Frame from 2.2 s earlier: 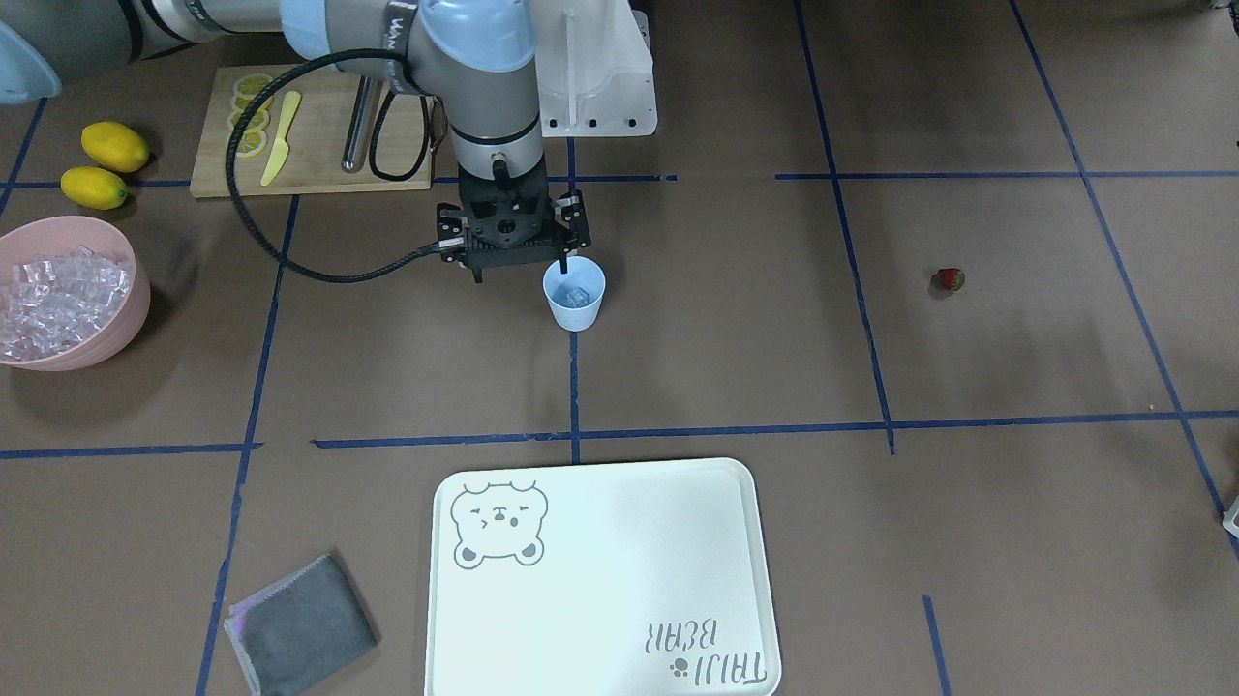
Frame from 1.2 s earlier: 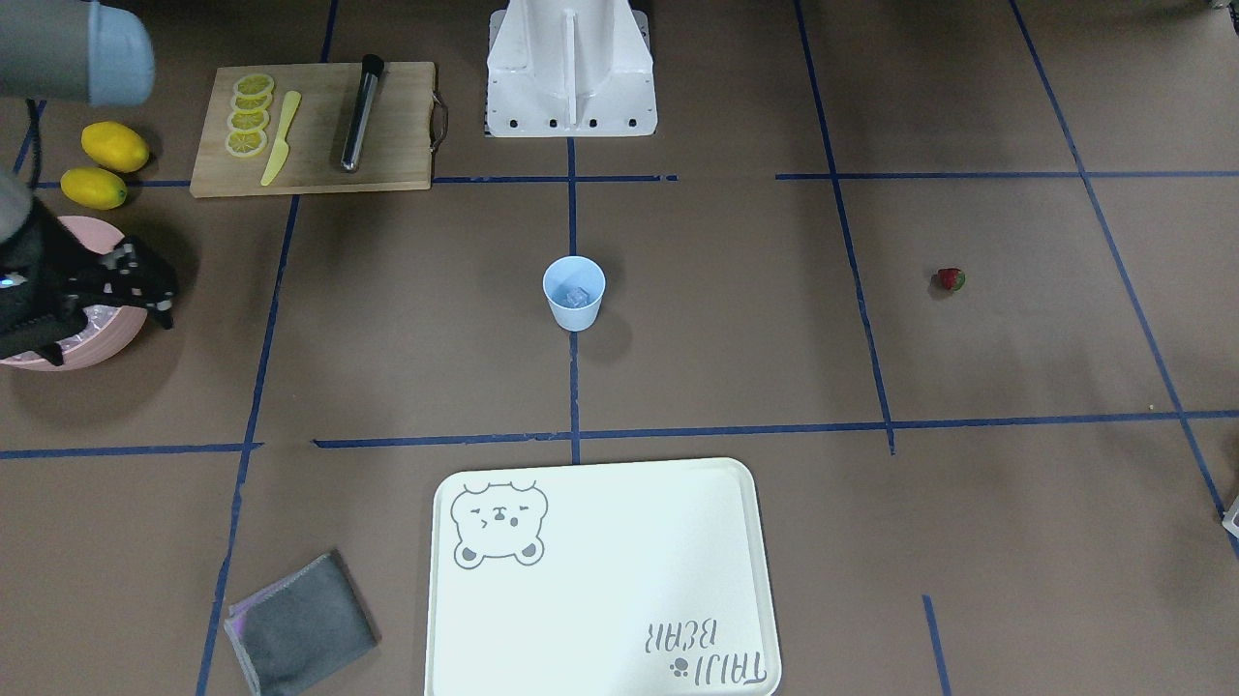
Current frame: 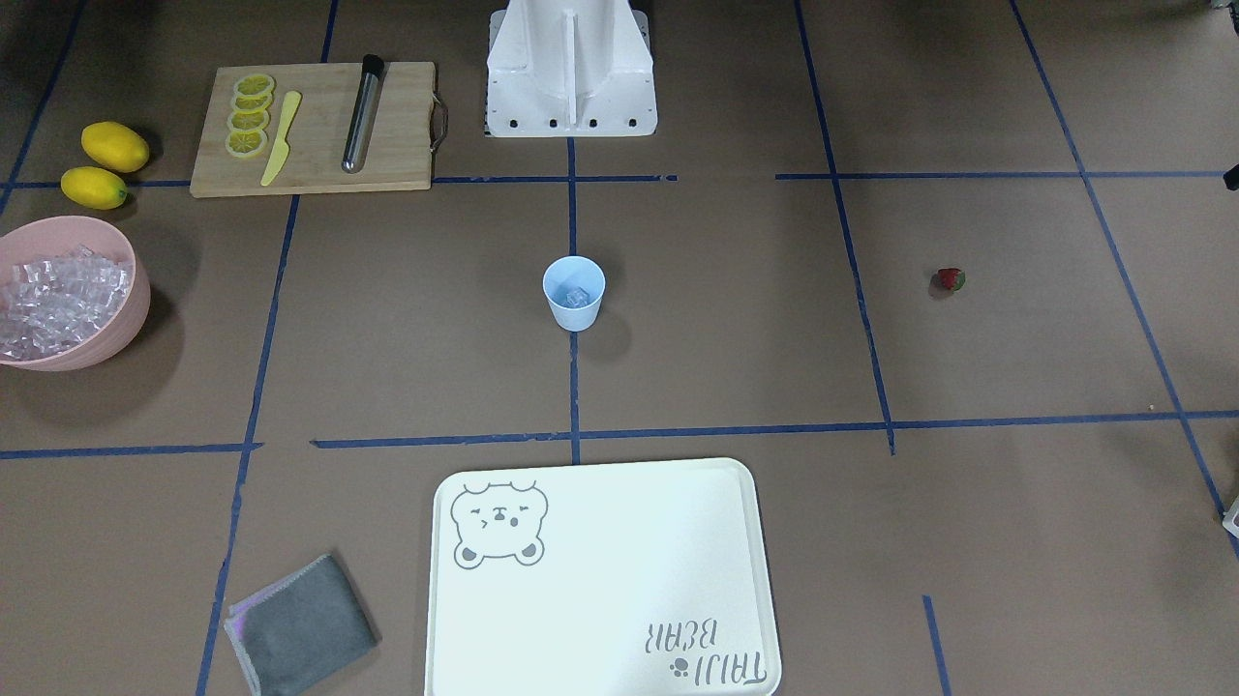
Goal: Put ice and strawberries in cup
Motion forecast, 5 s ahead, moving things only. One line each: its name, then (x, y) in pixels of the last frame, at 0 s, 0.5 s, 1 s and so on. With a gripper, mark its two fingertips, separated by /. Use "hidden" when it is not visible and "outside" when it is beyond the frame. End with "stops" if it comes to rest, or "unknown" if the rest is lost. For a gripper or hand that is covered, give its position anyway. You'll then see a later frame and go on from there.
red strawberry: (949, 280) (949, 280) (949, 280) (949, 280) (949, 280) (949, 280) (949, 280) (949, 280) (949, 280) (914, 249) (878, 216)
right gripper: outside (1130, 204)/(1206, 214) (1062, 222)/(1138, 230) (995, 241)/(1069, 247) (968, 255)/(1038, 261) (943, 270)/(1009, 274) (923, 282)/(983, 286) (929, 283)/(971, 286) (935, 284)/(959, 286) (902, 254)/(926, 256) (866, 221)/(891, 223)

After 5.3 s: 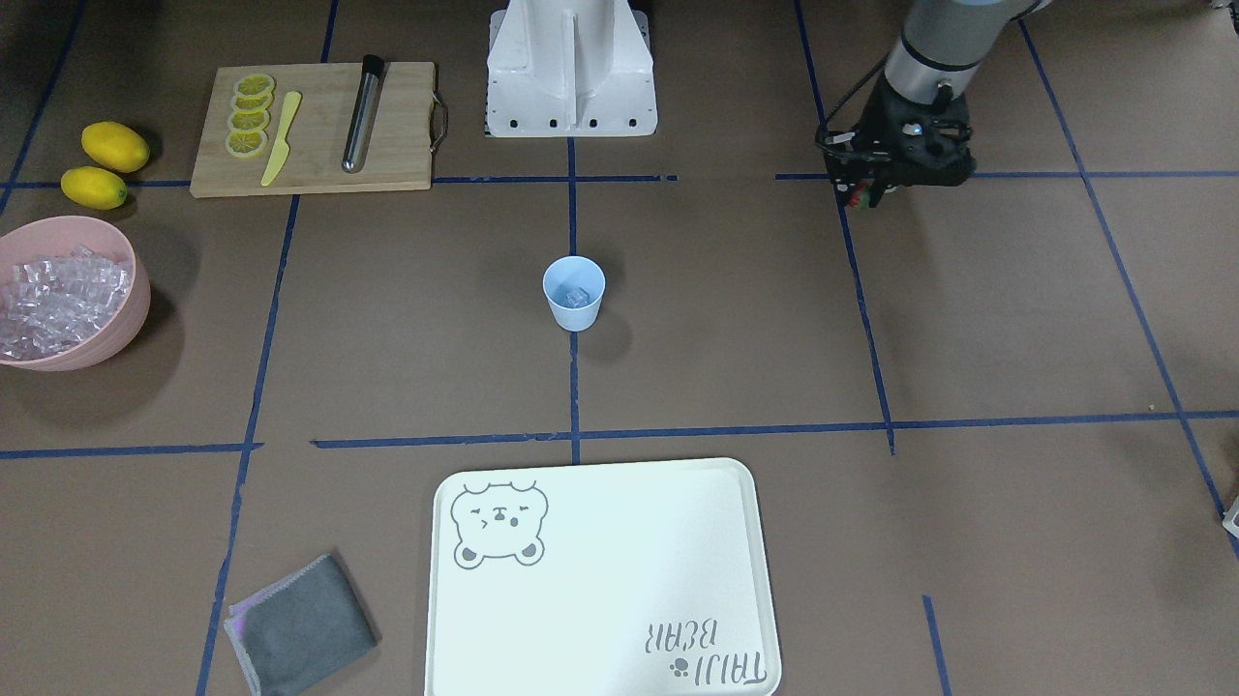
red strawberry: (858, 197) (756, 214) (655, 231) (601, 250) (594, 271) (587, 292) (583, 304) stops
right gripper: (846, 203)/(871, 205) (743, 220)/(771, 221) (640, 237)/(670, 237) (579, 247)/(618, 246) (559, 249)/(615, 248) (540, 252)/(612, 250) (588, 248)/(670, 251) (724, 237)/(807, 251) (860, 226)/(945, 251) outside outside

